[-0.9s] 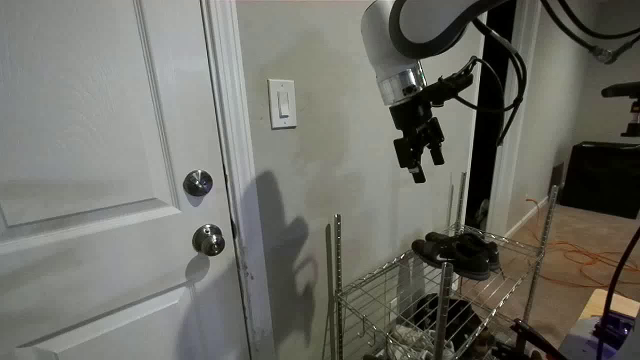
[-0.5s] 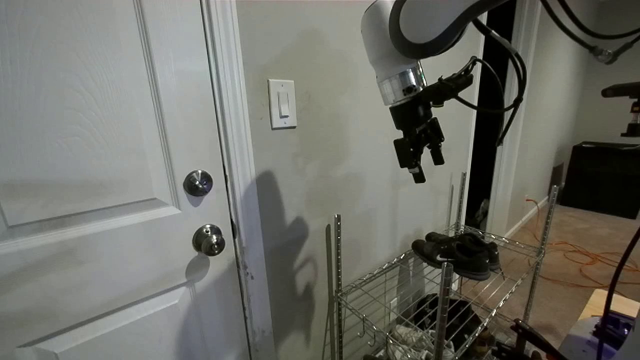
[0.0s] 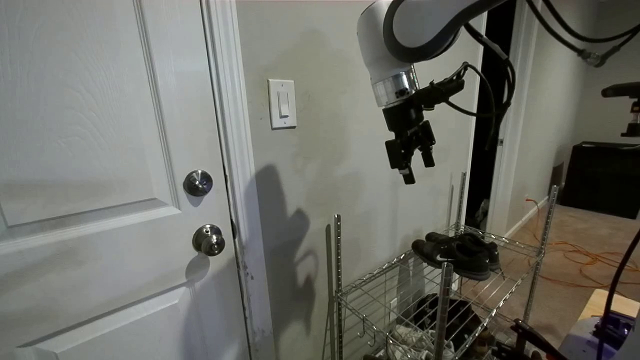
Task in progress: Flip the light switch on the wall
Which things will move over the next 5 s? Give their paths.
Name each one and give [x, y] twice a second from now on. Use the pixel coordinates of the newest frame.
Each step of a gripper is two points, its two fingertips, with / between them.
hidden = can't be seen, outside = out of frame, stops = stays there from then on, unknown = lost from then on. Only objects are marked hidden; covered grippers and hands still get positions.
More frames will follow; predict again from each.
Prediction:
robot gripper: [410, 182]/[430, 166] [352, 174]/[378, 164] [335, 163]/[362, 156] [322, 151]/[350, 148] [311, 141]/[340, 142] [303, 133]/[328, 134] [300, 121]/[313, 123] [298, 113]/[304, 114] [292, 110]/[294, 111] [284, 115]/[286, 116] [283, 115]/[285, 116]

